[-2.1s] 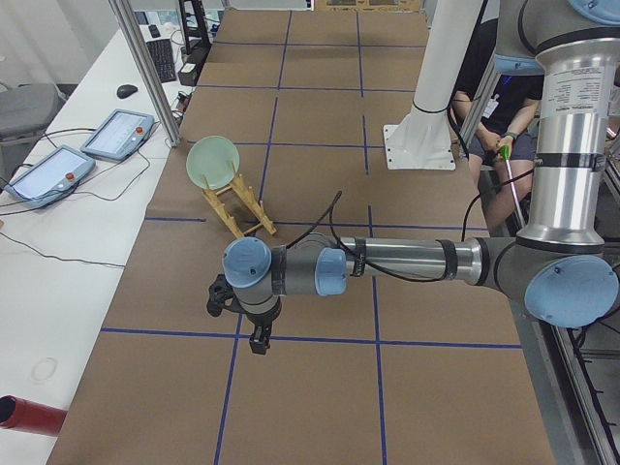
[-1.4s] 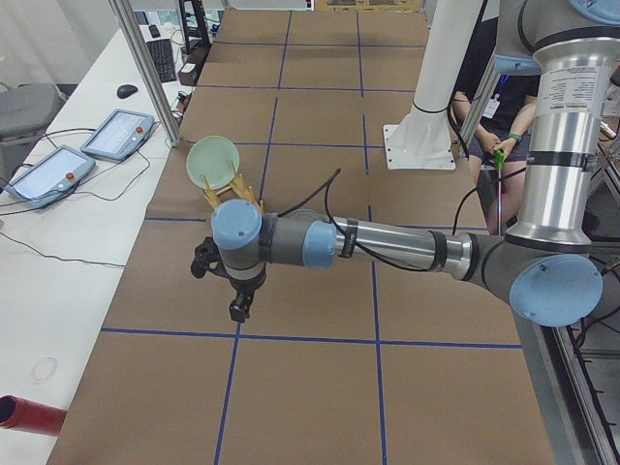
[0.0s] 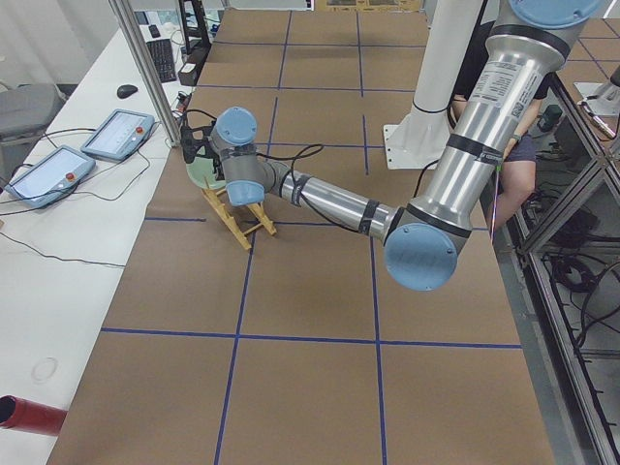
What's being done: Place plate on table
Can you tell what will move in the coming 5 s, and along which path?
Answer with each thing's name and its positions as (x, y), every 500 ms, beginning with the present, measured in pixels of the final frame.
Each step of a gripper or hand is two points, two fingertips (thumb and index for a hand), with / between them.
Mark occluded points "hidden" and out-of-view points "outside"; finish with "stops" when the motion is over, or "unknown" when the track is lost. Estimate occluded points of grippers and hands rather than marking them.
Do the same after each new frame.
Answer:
pale green plate: (213, 163) (213, 163) (213, 163) (213, 163) (213, 163) (213, 163) (212, 163) (212, 163) (213, 156) (211, 141) (208, 127)
black robot gripper: (217, 178)/(220, 172) (223, 160)/(227, 154) (223, 157)/(227, 152) (222, 156)/(227, 152) (222, 156)/(226, 152) (222, 156)/(226, 152) (221, 155)/(225, 151) (220, 154)/(224, 150) (219, 146)/(223, 142) (215, 128)/(219, 125) (212, 111)/(215, 107)
human hand on the right: outside (496, 151)/(498, 161) (495, 150)/(497, 160) (495, 150)/(496, 160) (496, 151)/(499, 161) (501, 154)/(504, 162) (503, 150)/(507, 158) (504, 144)/(508, 152) (510, 136)/(514, 144) (519, 129)/(525, 137) (529, 122)/(535, 130)

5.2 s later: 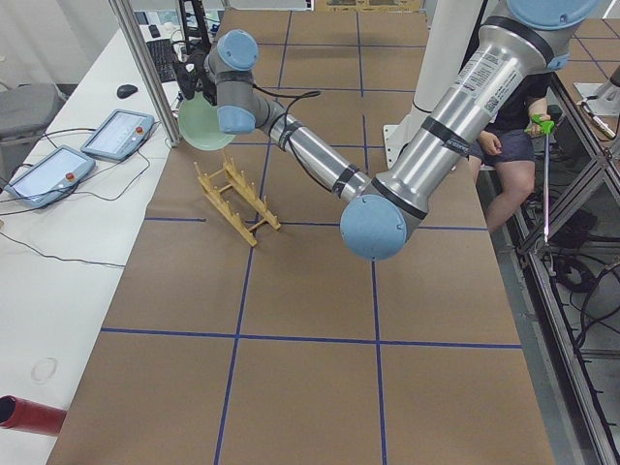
pale green plate: (207, 121) (250, 126) (290, 132) (306, 152) (322, 171) (325, 176) stops
black robot gripper: (210, 104)/(214, 100) (249, 106)/(253, 102) (285, 110)/(289, 107) (305, 133)/(308, 130) (324, 157)/(326, 154) (317, 154)/(320, 149) (307, 146)/(310, 142) (284, 147)/(287, 142) (251, 175)/(255, 170) (238, 217)/(242, 211) (241, 268)/(245, 263)
human hand on the right: (533, 119)/(540, 127) (532, 125)/(538, 133) (531, 131)/(536, 139) (531, 133)/(537, 139) (531, 134)/(539, 140) (531, 134)/(536, 141) (530, 132)/(533, 141) (528, 133)/(530, 141) stops

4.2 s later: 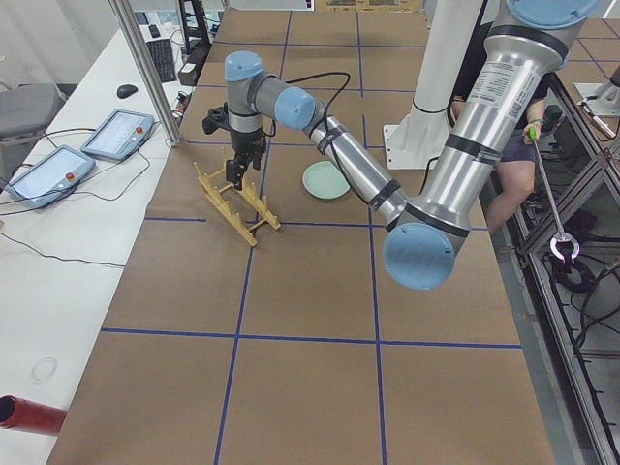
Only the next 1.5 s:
black robot gripper: (236, 190)/(240, 184) (239, 242)/(243, 236) (242, 294)/(246, 288) (245, 345)/(249, 339)

